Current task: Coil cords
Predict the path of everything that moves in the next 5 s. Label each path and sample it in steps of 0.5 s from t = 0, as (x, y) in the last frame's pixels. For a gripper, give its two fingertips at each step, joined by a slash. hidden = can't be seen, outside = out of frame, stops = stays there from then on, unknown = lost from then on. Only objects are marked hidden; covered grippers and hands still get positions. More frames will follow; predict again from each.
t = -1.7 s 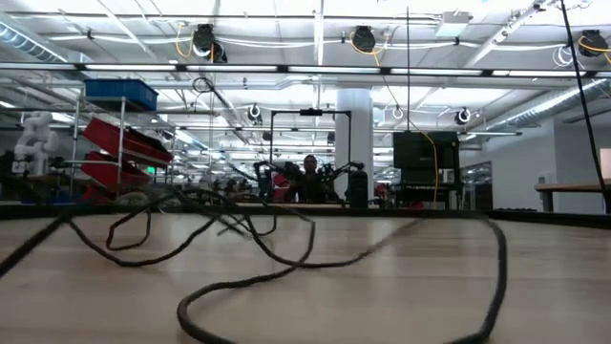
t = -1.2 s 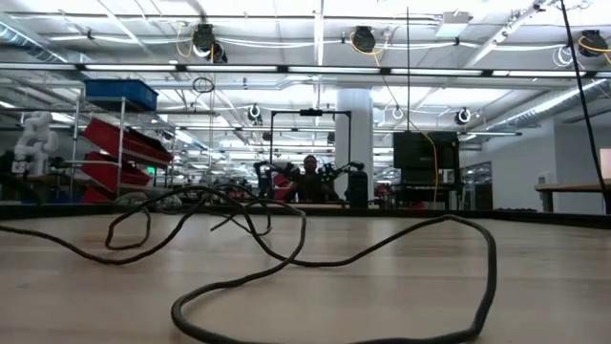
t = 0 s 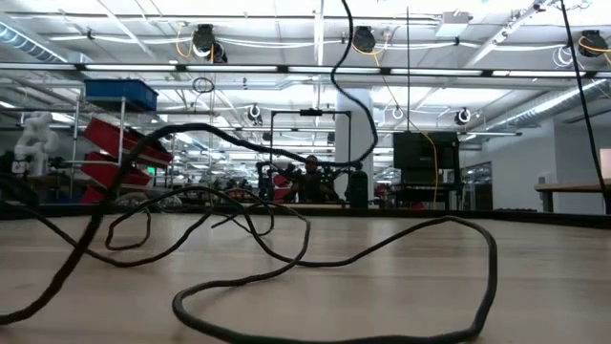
black cord: (258, 234) (263, 234) (268, 235) (268, 234) (261, 231) (261, 231) (266, 232) (274, 233) (286, 234) stops

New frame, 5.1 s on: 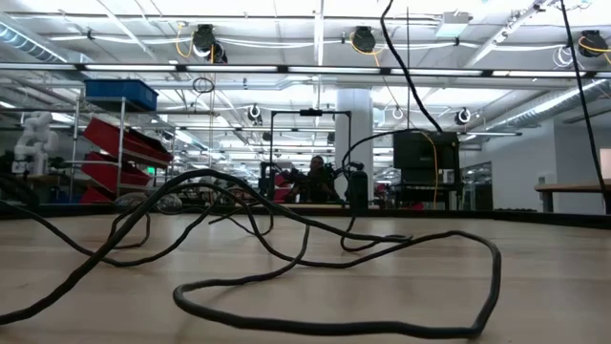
black cord: (286, 234) (286, 234) (286, 234) (286, 234) (286, 234) (277, 235) (257, 238) (248, 238) stops

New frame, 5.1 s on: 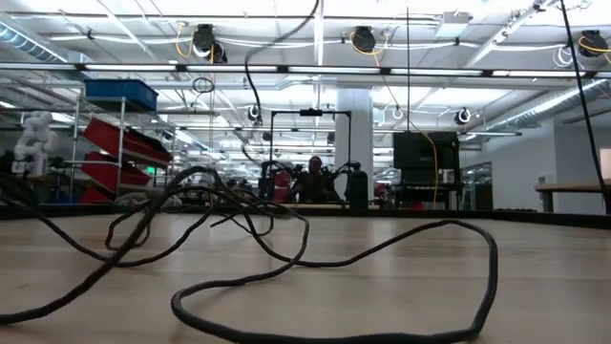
black cord: (248, 235) (255, 234) (259, 233) (257, 235) (254, 236) (260, 237) (268, 238) (268, 238) (262, 238) (263, 238) (268, 238)

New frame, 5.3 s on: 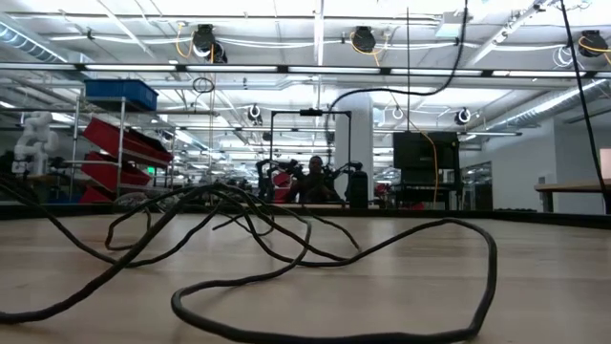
black cord: (271, 238) (277, 237) (277, 237) (277, 237) (267, 234) (256, 231) (249, 230) (245, 233) (250, 241) (255, 239) (246, 222)
left gripper: outside (419, 67)/(411, 69) (411, 79)/(403, 83) (401, 84)/(393, 88) outside outside outside outside outside outside outside

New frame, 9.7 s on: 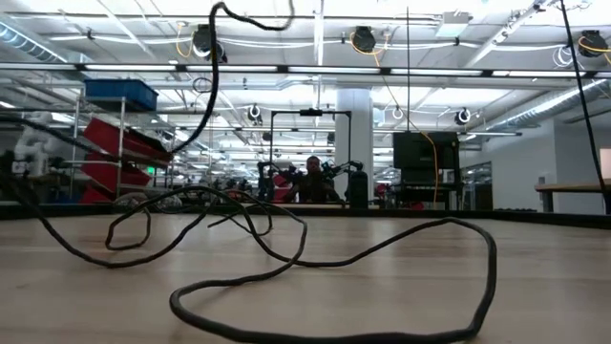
black cord: (250, 224) (253, 226) (251, 219) (268, 218) (264, 214) (269, 214) (269, 213) (283, 220) (307, 233) (299, 236) (296, 244)

